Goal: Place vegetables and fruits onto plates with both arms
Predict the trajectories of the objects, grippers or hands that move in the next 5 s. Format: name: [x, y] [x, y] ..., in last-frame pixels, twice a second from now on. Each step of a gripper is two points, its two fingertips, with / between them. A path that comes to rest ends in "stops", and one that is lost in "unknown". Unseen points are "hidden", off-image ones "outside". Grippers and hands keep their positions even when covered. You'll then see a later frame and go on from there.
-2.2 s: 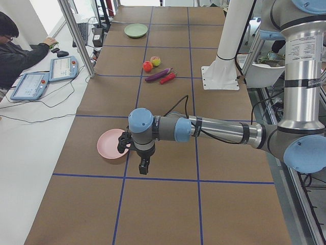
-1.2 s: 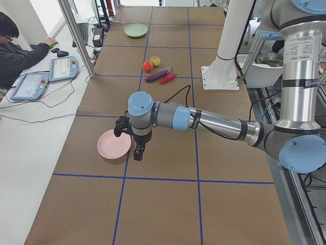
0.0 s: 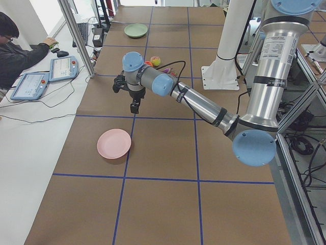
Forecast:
red chili pepper: [168, 78] [168, 78] [168, 78] [168, 78] [168, 78] [168, 78] [169, 79] [162, 76] [155, 74] [144, 81] [133, 89]
robot's left gripper: [137, 113]/[142, 99] [149, 91]/[149, 79] [164, 78]/[161, 69] [170, 77]/[165, 69] [170, 82]/[166, 74] [170, 83]/[167, 77] [169, 81]/[168, 78] [164, 78]/[163, 75] [155, 77]/[154, 75] [144, 80]/[143, 77] [133, 92]/[133, 89]
robot's right gripper: [156, 6]/[156, 4] [156, 6]/[156, 4] [156, 6]/[155, 4] [156, 6]/[155, 4] [156, 6]/[155, 4] [155, 6]/[155, 4] [150, 8]/[150, 5] [144, 16]/[145, 14] [142, 31]/[144, 27] [146, 44]/[147, 39] [149, 54]/[149, 48]

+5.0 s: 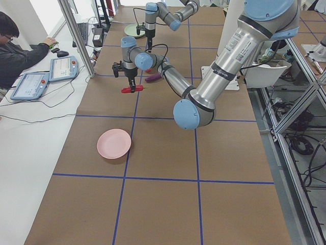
red chili pepper: [132, 89] [127, 95] [125, 97] [124, 98] [123, 99] [122, 99] [122, 99] [116, 112] [110, 127] [106, 139] [106, 146]
yellow-green peach: hidden [155, 61] [155, 61] [155, 61] [155, 61] [155, 61] [155, 61] [149, 51] [143, 40] [138, 31] [135, 27]
robot's left gripper: [133, 93]/[132, 90] [126, 98]/[126, 95] [123, 102]/[123, 99] [123, 103]/[123, 100] [123, 103]/[122, 100] [123, 103]/[122, 100] [122, 102]/[121, 99] [116, 106]/[116, 103] [108, 127]/[109, 124] [105, 143]/[106, 139] [104, 148]/[107, 142]
robot's right gripper: [149, 54]/[149, 48] [150, 59]/[150, 53] [153, 61]/[152, 54] [153, 62]/[152, 55] [153, 63]/[152, 56] [153, 65]/[152, 58] [153, 65]/[152, 59] [148, 53]/[148, 48] [141, 41]/[141, 36] [135, 33]/[134, 27] [132, 28]/[131, 22]

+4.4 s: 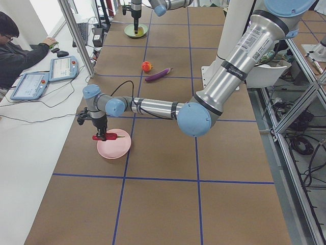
red chili pepper: [106, 137] [106, 144] [106, 152] [108, 150] [109, 149] stops
yellow-green peach: [139, 32] [136, 28] [133, 24] [133, 26] [134, 29] [134, 32] [135, 32] [135, 32] [135, 32] [135, 32] hidden
robot's left gripper: [105, 140]/[106, 137] [105, 146]/[106, 142] [101, 145]/[105, 134] [97, 125]/[101, 115] [103, 106]/[105, 96] [123, 82]/[122, 72] [140, 72]/[137, 63] [151, 75]/[148, 68] [157, 81]/[154, 73] [159, 80]/[156, 75] [157, 76]/[155, 73]
robot's right gripper: [136, 35]/[136, 29] [133, 29]/[132, 23] [131, 28]/[129, 22] [131, 29]/[130, 22] [133, 32]/[132, 26] [135, 34]/[133, 27] [134, 30]/[132, 24] [133, 26]/[133, 21] [132, 25]/[132, 20] [132, 24]/[132, 20] [133, 28]/[134, 24]

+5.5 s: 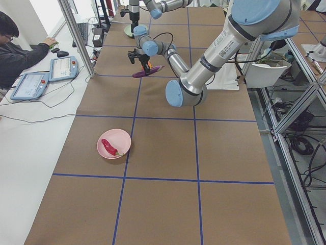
purple eggplant: [148, 72] [133, 83] [119, 94] [115, 97] [112, 100] [110, 107] [110, 120] [110, 133] [112, 135] [114, 137] [115, 137]
red pomegranate: [147, 66] hidden hidden hidden hidden [146, 65] [142, 61] [139, 57] [133, 47] [128, 37] [124, 26]
robot's left gripper: [145, 77]/[144, 74] [129, 88]/[129, 84] [117, 98]/[117, 94] [112, 102]/[112, 99] [109, 106]/[109, 102] [106, 108]/[107, 104] [104, 119]/[105, 115] [105, 136]/[107, 131] [111, 140]/[113, 136] [107, 138]/[113, 128] [101, 121]/[107, 111]
robot's right gripper: [134, 40]/[137, 36] [135, 53]/[138, 48] [139, 62]/[141, 57] [143, 67]/[145, 61] [145, 69]/[146, 63] [147, 71]/[148, 65] [145, 70]/[146, 65] [139, 62]/[140, 57] [133, 54]/[135, 49] [127, 41]/[128, 36] [125, 27]/[124, 21]

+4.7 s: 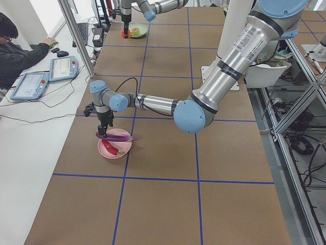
red pomegranate: [126, 34] [124, 20] [127, 17] [131, 20] [134, 25] stops
robot's left gripper: [104, 135]/[110, 125] [101, 111]/[107, 102] [104, 99]/[108, 90] [106, 98]/[110, 89] [106, 97]/[110, 88] [105, 96]/[109, 87] [105, 109]/[112, 99] [112, 135]/[121, 121] [118, 154]/[125, 137] [125, 176]/[131, 157] [126, 180]/[132, 161]
robot's right gripper: [126, 35]/[126, 29] [125, 22]/[123, 16] [130, 21]/[128, 15] [134, 26]/[133, 21] [137, 29]/[135, 24] [136, 23]/[135, 19] [140, 11]/[140, 7] [150, 7]/[150, 4] [156, 6]/[156, 3] [159, 6]/[160, 3] [161, 5]/[162, 2]

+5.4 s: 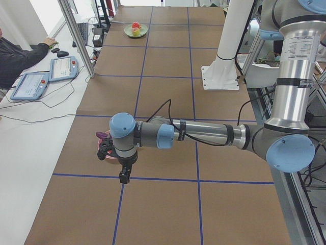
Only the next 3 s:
robot's left gripper: [127, 181]/[133, 163] [131, 184]/[136, 166] [134, 184]/[139, 166] [135, 181]/[139, 163] stops

